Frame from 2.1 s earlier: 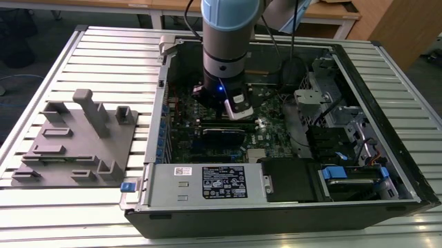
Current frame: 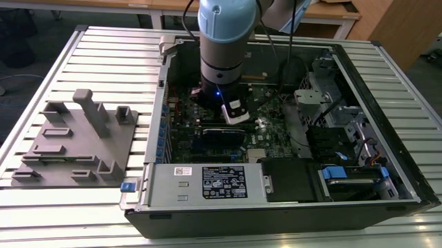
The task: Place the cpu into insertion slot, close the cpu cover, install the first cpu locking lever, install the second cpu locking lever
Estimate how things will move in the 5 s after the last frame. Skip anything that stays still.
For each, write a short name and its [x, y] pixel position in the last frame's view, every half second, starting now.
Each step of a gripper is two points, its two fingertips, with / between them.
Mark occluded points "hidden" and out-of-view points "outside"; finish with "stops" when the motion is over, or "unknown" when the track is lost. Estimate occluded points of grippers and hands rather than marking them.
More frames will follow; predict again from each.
gripper: [218, 120]/[218, 120] [218, 120]/[217, 120] [216, 120]/[216, 120] [216, 119]/[216, 119] [217, 116]/[216, 116] [217, 114]/[217, 114] [220, 112]/[220, 112] [223, 111]/[223, 111] [226, 111]/[226, 111] [231, 110]/[230, 110] [232, 110]/[232, 110]

